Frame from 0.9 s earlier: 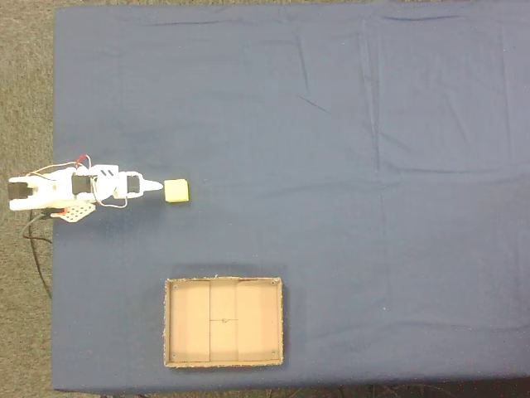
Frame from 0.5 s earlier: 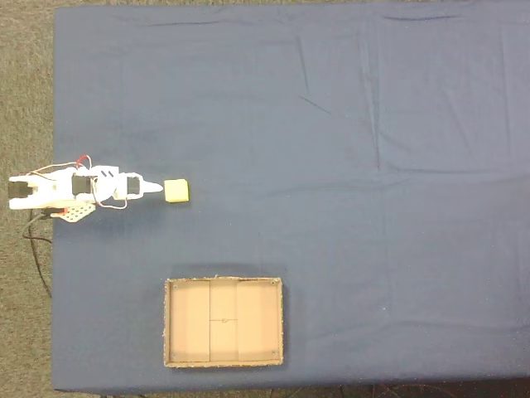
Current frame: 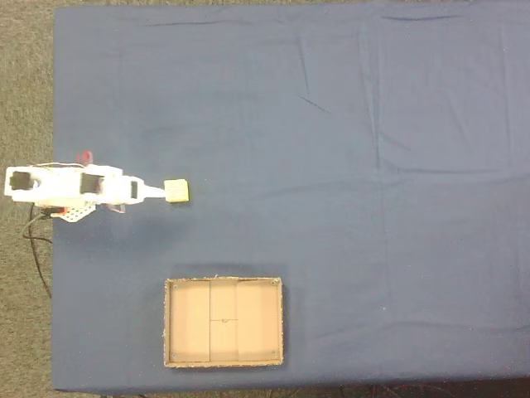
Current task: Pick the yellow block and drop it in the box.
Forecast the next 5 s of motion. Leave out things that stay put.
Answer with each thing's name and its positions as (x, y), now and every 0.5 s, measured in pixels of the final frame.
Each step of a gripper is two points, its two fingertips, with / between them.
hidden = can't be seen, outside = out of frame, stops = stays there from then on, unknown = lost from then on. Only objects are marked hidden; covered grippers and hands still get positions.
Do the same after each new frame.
yellow block: (176, 191) (176, 191) (178, 195) (185, 228) (199, 313) (220, 341) (224, 343) stops
gripper: (148, 196)/(126, 199) (167, 193)/(144, 198) (172, 192)/(157, 196) (186, 228)/(175, 228) (201, 326)/(190, 320) (210, 323)/(194, 314) (176, 233)/(166, 231) (172, 195)/(172, 195) (164, 186)/(164, 186) stops

